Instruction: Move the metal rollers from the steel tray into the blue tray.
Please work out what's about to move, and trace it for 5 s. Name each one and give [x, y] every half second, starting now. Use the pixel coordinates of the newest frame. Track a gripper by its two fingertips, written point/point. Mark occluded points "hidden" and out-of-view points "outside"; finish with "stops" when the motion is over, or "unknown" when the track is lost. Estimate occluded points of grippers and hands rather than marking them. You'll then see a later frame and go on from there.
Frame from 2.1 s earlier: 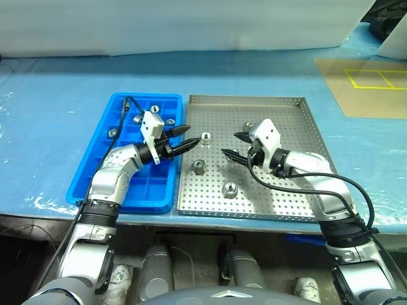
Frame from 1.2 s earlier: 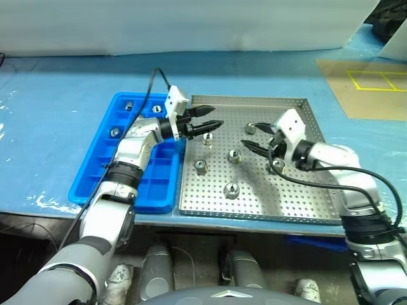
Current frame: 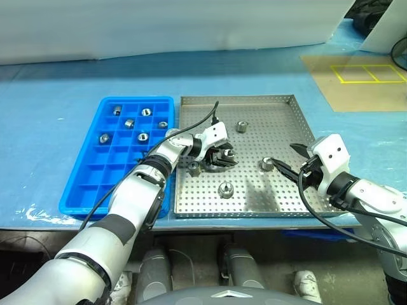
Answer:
metal roller: [229, 154] [229, 155] [229, 150] [221, 134] [165, 121] [133, 122] [103, 136] [103, 146] [114, 146] [118, 146] [119, 158]
metal roller: [199, 139] [198, 139] [198, 139] hidden [211, 140] [218, 140] hidden hidden hidden hidden hidden
metal roller: [267, 164] [267, 164] [267, 163] [270, 164] [279, 170] [286, 172] hidden hidden [304, 179] [301, 178] hidden
metal roller: [194, 168] [192, 170] [190, 171] [193, 170] [201, 170] [208, 170] [217, 169] [220, 168] [218, 168] [217, 167] [209, 168]
metal roller: [226, 190] [225, 190] [225, 190] [227, 191] [235, 193] [241, 195] [250, 197] [253, 197] [251, 195] [249, 194] [242, 193]
metal roller: [242, 126] [241, 126] [240, 126] [241, 126] hidden hidden [282, 138] [281, 137] [279, 136] [277, 135] [267, 133]
left gripper: [232, 148]/[238, 163] [229, 150]/[235, 164] [232, 146]/[238, 158] [225, 129]/[231, 142] [170, 116]/[173, 130] [136, 117]/[145, 127] [105, 130]/[118, 139] [104, 140]/[117, 148] [115, 140]/[127, 149] [117, 138]/[129, 148] [145, 122]/[162, 136]
right gripper: [289, 145]/[270, 159] [286, 148]/[268, 162] [281, 150]/[263, 165] [262, 142]/[246, 158] [220, 127]/[210, 147] [190, 127]/[186, 149] [171, 136]/[170, 159] [169, 143]/[170, 167] [177, 144]/[176, 167] [180, 143]/[179, 166] [203, 143]/[198, 164]

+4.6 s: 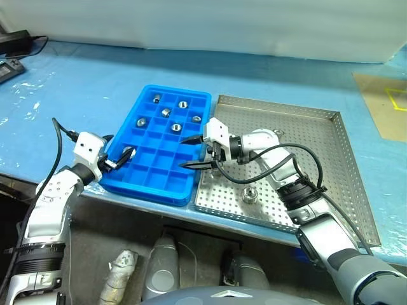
metal roller: [129, 152] [117, 159] [105, 165] [99, 171] [98, 172] [96, 173] hidden hidden hidden hidden hidden
metal roller: hidden hidden [205, 139] [200, 139] [198, 140] [198, 137] [184, 136] [161, 137] [138, 139] [139, 141] [146, 143]
metal roller: [301, 178] hidden hidden [267, 164] [265, 164] [264, 162] hidden hidden hidden hidden hidden
metal roller: [217, 167] [207, 168] [198, 168] [192, 169] [191, 170] [190, 168] [194, 166] [202, 166] [210, 166] stops
metal roller: [249, 194] [240, 192] [231, 190] [226, 189] [225, 189] [223, 187] [226, 187] [234, 189] [241, 191] stops
metal roller: [277, 135] [264, 132] [251, 128] [243, 127] [241, 127] [239, 126] hidden hidden hidden hidden [268, 130]
left gripper: [114, 135]/[134, 149] [152, 119]/[169, 133] [191, 103]/[205, 117] [199, 119]/[213, 131] [200, 133]/[212, 142] [198, 133]/[208, 140] [183, 130]/[193, 137] [162, 130]/[173, 138] [141, 129]/[152, 139] [142, 124]/[154, 136] [152, 110]/[168, 124]
right gripper: [179, 142]/[179, 165] [209, 143]/[203, 163] [238, 143]/[227, 162] [248, 145]/[235, 161] [251, 146]/[236, 162] [250, 144]/[236, 160] [234, 141]/[223, 159] [210, 137]/[202, 157] [185, 133]/[182, 155] [186, 132]/[183, 154] [196, 129]/[191, 150]

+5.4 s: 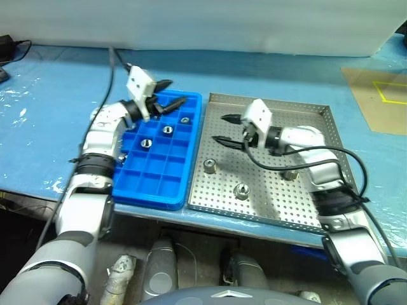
metal roller: [121, 158] [92, 175] [88, 179] [80, 186] [70, 195] [66, 202] [68, 201] [77, 195] [118, 163] [126, 159] [126, 158]
metal roller: [146, 144] [116, 156] [113, 158] [105, 163] [95, 170] [91, 175] [92, 175] [101, 170] [142, 147] [151, 144] [150, 144]
metal roller: [290, 173] [270, 164] [258, 159] [252, 156] [244, 154] [238, 150] [223, 131] [199, 120] [137, 134] [128, 160] [129, 175]
metal roller: [210, 166] [194, 167] hidden hidden hidden hidden hidden [176, 173] [208, 168] [216, 168] [215, 168]
metal roller: [242, 191] [227, 187] [218, 186] [213, 186] [206, 186] [204, 186] [206, 186] [213, 186] [242, 191] [248, 193] [247, 192]
metal roller: hidden hidden hidden [226, 124] [216, 122] [211, 122] [212, 121] [213, 121] hidden hidden hidden
left gripper: [172, 81]/[186, 98] [231, 114]/[240, 132] [251, 133]/[259, 152] [251, 141]/[261, 159] [246, 145]/[257, 160] [240, 144]/[249, 156] [229, 125]/[235, 139] [208, 113]/[211, 128] [146, 125]/[153, 141] [134, 151]/[143, 165] [136, 152]/[148, 170]
right gripper: [221, 118]/[212, 137] [269, 136]/[253, 152] [289, 150]/[269, 163] [296, 155]/[275, 168] [302, 158]/[280, 170] [301, 156]/[279, 168] [285, 148]/[266, 161] [260, 139]/[244, 154] [195, 127]/[191, 151] [186, 136]/[184, 159] [190, 136]/[188, 159]

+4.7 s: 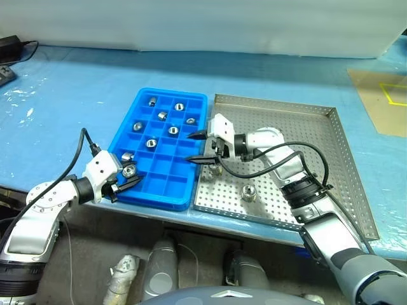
metal roller: [151, 144] [149, 144] [146, 145] [144, 145] [142, 146] [139, 147] [144, 145] [148, 144] [150, 143] hidden hidden
metal roller: [129, 171] [129, 178] [129, 182] [129, 182] [129, 182] [127, 183] [131, 181] [134, 180] [136, 179] [130, 182] [123, 185]
metal roller: [216, 168] [213, 168] [211, 168] [210, 166] [209, 164] [209, 159] [168, 160] [147, 163] [157, 165] [156, 165] [150, 166]
metal roller: [249, 193] [246, 192] [243, 192] [241, 191] [239, 190] [238, 190] hidden hidden hidden [240, 192] [233, 189]
metal roller: hidden hidden [268, 132] [266, 131] [263, 130] [260, 129] [266, 131] [270, 132] [271, 133] hidden [255, 128]
left gripper: [134, 163]/[143, 177] [138, 145]/[151, 165] [153, 123]/[169, 148] [157, 128]/[172, 152] [162, 132]/[176, 156] [144, 130]/[158, 152] [121, 136]/[139, 157] [111, 139]/[130, 161] [126, 136]/[143, 159] [153, 136]/[167, 158] [169, 139]/[180, 160]
right gripper: [186, 137]/[185, 159] [192, 136]/[190, 159] [207, 140]/[204, 163] [207, 146]/[204, 165] [207, 152]/[203, 168] [207, 152]/[202, 166] [167, 152]/[163, 169] [143, 151]/[140, 172] [163, 135]/[161, 160] [208, 142]/[204, 166] [232, 169]/[227, 192]

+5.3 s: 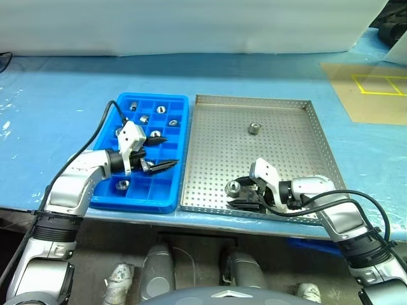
metal roller: hidden hidden [109, 165] [114, 162] [115, 161] [108, 163] [108, 163] hidden hidden [120, 156] [126, 154]
metal roller: hidden hidden [134, 147] [139, 146] [140, 145] [136, 145] [134, 146] [133, 146] [134, 145] [141, 143] [150, 140]
metal roller: [122, 186] [123, 185] [121, 185] [126, 182] [128, 181] [123, 182] [120, 184] [120, 184] [121, 183] [128, 179] [136, 176]
metal roller: [149, 166] [149, 166] [147, 166] [152, 164] [153, 163] [149, 164] [147, 165] [147, 165] [148, 164] [154, 162] [162, 160]
metal roller: [233, 189] [231, 186] [195, 146] [181, 149] [176, 151] [170, 152] [169, 151] [169, 151] [170, 150] [176, 149] [182, 148]
metal roller: [254, 128] [254, 128] [253, 128] [259, 129] [261, 129] [256, 127] [253, 125] [252, 125] [241, 132] [192, 161] [168, 180]
left gripper: [168, 139]/[179, 161] [163, 142]/[175, 163] [125, 116]/[140, 137] [123, 119]/[139, 139] [130, 123]/[146, 143] [150, 126]/[165, 146] [156, 127]/[171, 147] [155, 128]/[169, 149] [151, 133]/[165, 153] [138, 151]/[153, 173] [129, 170]/[148, 190]
right gripper: [233, 181]/[227, 203] [229, 179]/[224, 194] [193, 139]/[188, 154] [183, 132]/[178, 149] [183, 121]/[175, 140] [237, 96]/[221, 108] [252, 112]/[239, 120] [251, 117]/[241, 126] [238, 125]/[231, 135] [184, 157]/[185, 173] [156, 175]/[159, 194]

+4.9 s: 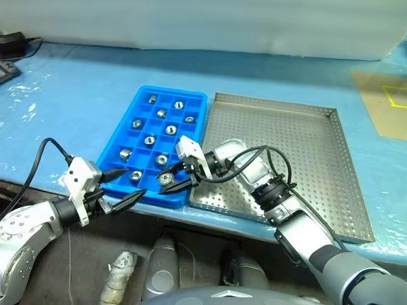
metal roller: [125, 154] [130, 152] hidden hidden hidden hidden hidden [106, 164] [103, 166] [99, 168] [99, 168]
metal roller: [149, 140] [155, 140] [151, 140] hidden hidden hidden hidden hidden [127, 148] [123, 149] [123, 149]
metal roller: [135, 176] [140, 174] [137, 175] [123, 182] hidden hidden hidden [118, 184] [116, 186] [113, 188] [113, 188]
metal roller: [162, 160] [166, 159] [163, 159] [149, 164] [148, 164] [148, 164] hidden hidden hidden hidden hidden
metal roller: [182, 148] hidden [183, 147] [170, 149] [169, 150] [169, 150] [167, 150] [166, 150] hidden hidden hidden
metal roller: [166, 179] [176, 184] [174, 188] [162, 192] [162, 192] [162, 192] [161, 192] [160, 193] hidden hidden hidden
left gripper: [128, 170]/[147, 190] [132, 170]/[151, 190] [147, 132]/[165, 151] [172, 121]/[188, 136] [176, 116]/[193, 130] [179, 112]/[196, 124] [173, 91]/[191, 92] [167, 70]/[185, 59] [179, 66]/[196, 50] [198, 64]/[215, 50] [196, 67]/[214, 55]
right gripper: [156, 177]/[159, 193] [155, 170]/[160, 198] [181, 116]/[172, 140] [222, 94]/[202, 103] [233, 97]/[215, 103] [242, 100]/[226, 102] [252, 81]/[258, 77] [262, 62]/[289, 53] [280, 58]/[319, 55] [272, 52]/[311, 50] [266, 49]/[305, 46]

